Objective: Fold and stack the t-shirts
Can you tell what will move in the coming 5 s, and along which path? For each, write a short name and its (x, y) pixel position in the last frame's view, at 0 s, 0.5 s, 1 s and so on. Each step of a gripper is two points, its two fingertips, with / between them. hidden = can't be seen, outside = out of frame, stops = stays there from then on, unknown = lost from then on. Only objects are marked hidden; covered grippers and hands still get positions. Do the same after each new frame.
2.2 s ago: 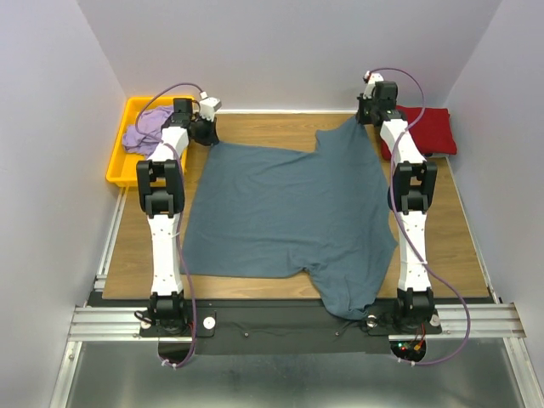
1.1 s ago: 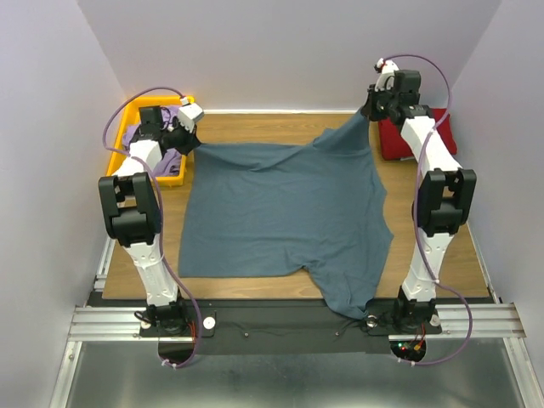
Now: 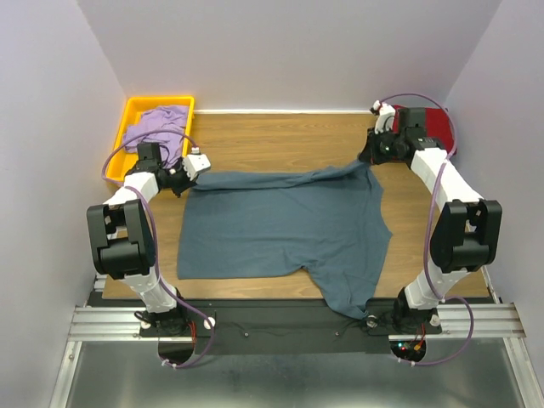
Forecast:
left gripper: (190, 186)/(193, 184) (189, 197)/(191, 195) (189, 198)/(192, 196) (190, 199)/(192, 197) (190, 199)/(192, 196) (190, 199)/(196, 194) (199, 205)/(213, 194) (232, 198)/(245, 190) (235, 196)/(248, 187) stops
right gripper: (359, 158)/(361, 161) (358, 184)/(360, 187) (357, 175)/(359, 178) (353, 182)/(356, 184) (349, 197)/(352, 199) (351, 198)/(359, 199) (347, 216)/(363, 213) (338, 205)/(353, 198) (331, 194)/(344, 190) (327, 193)/(334, 192) (313, 210)/(319, 210)

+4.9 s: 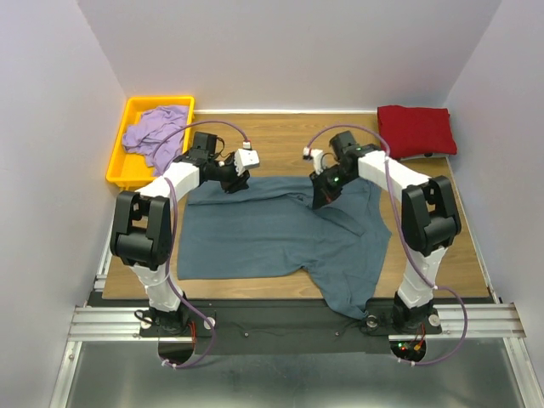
blue-grey t-shirt: (291, 232) (291, 232) (291, 232) (291, 232) (293, 225) (297, 213) (297, 208) stops
left gripper: (236, 193)/(249, 184) (253, 204)/(266, 196) (239, 201)/(252, 194) (213, 189)/(225, 182) (200, 180)/(210, 175) (197, 173)/(204, 172) (206, 167)/(217, 163) (283, 188)/(297, 179) (309, 207)/(321, 197) (313, 200)/(320, 196) (309, 197)/(314, 194)
right gripper: (313, 207)/(317, 207) (318, 227)/(328, 224) (354, 180)/(369, 177) (361, 185)/(371, 183) (363, 179)/(372, 177) (363, 166)/(371, 164) (356, 167)/(370, 163) (359, 192)/(372, 187) (358, 196)/(371, 190) (359, 203)/(369, 198) (364, 194)/(370, 192)

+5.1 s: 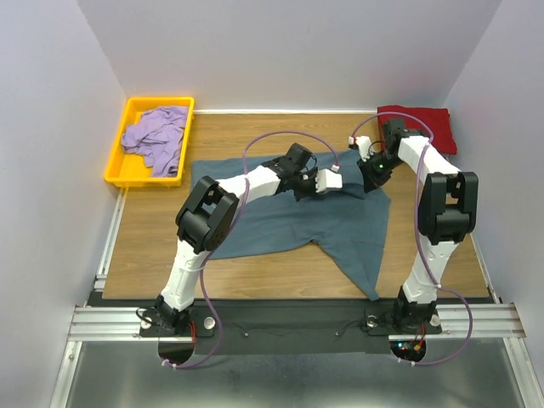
left gripper: (308, 196)/(313, 194) (302, 201)/(311, 196) (297, 205)/(309, 198) (233, 167)/(245, 160) (217, 168)/(225, 167) (214, 166)/(226, 161) (208, 195)/(222, 186) (202, 223)/(216, 213) stops
right gripper: (366, 192)/(370, 190) (366, 195)/(375, 192) (367, 198)/(380, 193) (350, 167)/(363, 163) (352, 167)/(365, 164) (359, 172)/(373, 168) (371, 212)/(385, 205) (369, 242)/(383, 233) (355, 239)/(369, 230) (346, 241)/(358, 233) (343, 241)/(352, 237)

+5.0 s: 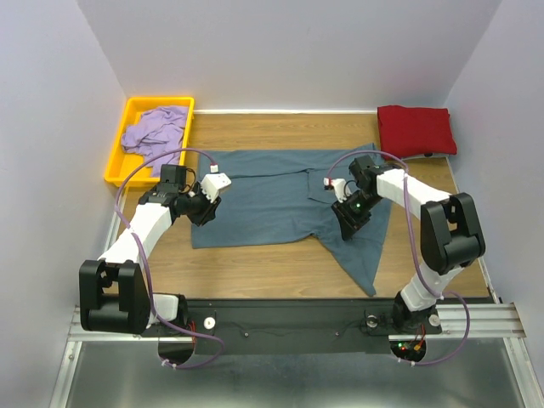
blue-grey t-shirt: (299, 202) (298, 204) (298, 207) (298, 208) (298, 208) (298, 208) (298, 209) (300, 212) (302, 207) (301, 195) (300, 191)
left gripper: (201, 226)/(215, 216) (202, 226)/(216, 216) (202, 225)/(217, 216) (196, 230)/(210, 220) (191, 237)/(205, 227) (191, 250)/(205, 239) (190, 252)/(197, 246) (190, 246)/(194, 242) (189, 221)/(192, 217) (189, 192)/(192, 189) (190, 189)/(194, 185)
right gripper: (344, 240)/(353, 235) (328, 258)/(336, 254) (315, 274)/(327, 267) (348, 259)/(361, 254) (378, 245)/(389, 243) (380, 246)/(389, 245) (383, 246)/(389, 246) (386, 245)/(392, 246) (386, 222)/(391, 223) (381, 195)/(386, 195) (376, 189)/(381, 188)

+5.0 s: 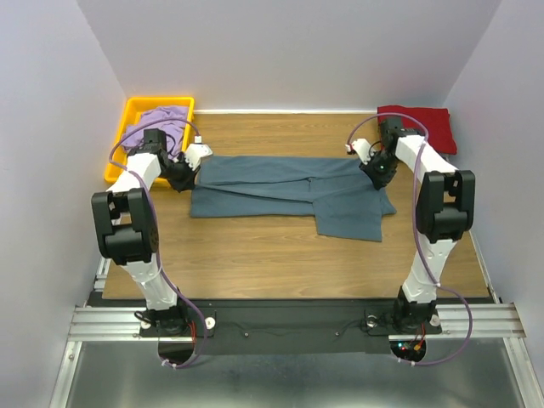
blue-grey t-shirt: (300, 191) (300, 190) (299, 190) (299, 190) (299, 190) (300, 194) (302, 207) (302, 212) stops
left gripper: (190, 189)/(194, 185) (191, 189)/(196, 185) (193, 189)/(204, 180) (225, 186)/(241, 174) (248, 204)/(260, 195) (232, 206)/(242, 200) (259, 226)/(270, 219) (307, 243)/(318, 235) (324, 253)/(335, 245) (327, 268)/(338, 258) (328, 270)/(338, 260)
right gripper: (377, 189)/(382, 188) (373, 190)/(379, 189) (370, 188)/(382, 183) (376, 193)/(390, 188) (378, 205)/(391, 199) (378, 210)/(386, 206) (385, 231)/(395, 226) (392, 255)/(404, 248) (389, 268)/(402, 259) (390, 264)/(400, 257) (387, 263)/(399, 257)

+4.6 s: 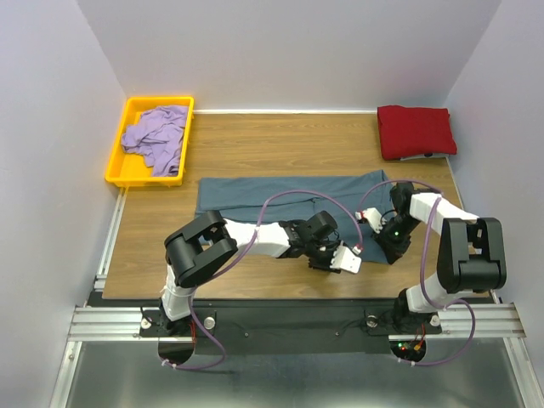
left gripper: (328, 271)/(338, 261) (328, 269)/(338, 259) (328, 269)/(338, 259) (326, 268)/(337, 258) (326, 264)/(334, 256) (328, 256)/(333, 251) (327, 246)/(330, 242) (328, 235)/(332, 232) (328, 236)/(332, 233) (328, 236)/(331, 233) (324, 226)/(327, 223)
right gripper: (390, 263)/(400, 257) (386, 263)/(399, 257) (385, 263)/(397, 256) (388, 259)/(395, 254) (388, 258)/(395, 254) (388, 254)/(396, 250) (384, 250)/(395, 245) (377, 262)/(390, 255) (376, 269)/(388, 263) (377, 260)/(383, 258) (375, 239)/(381, 238)

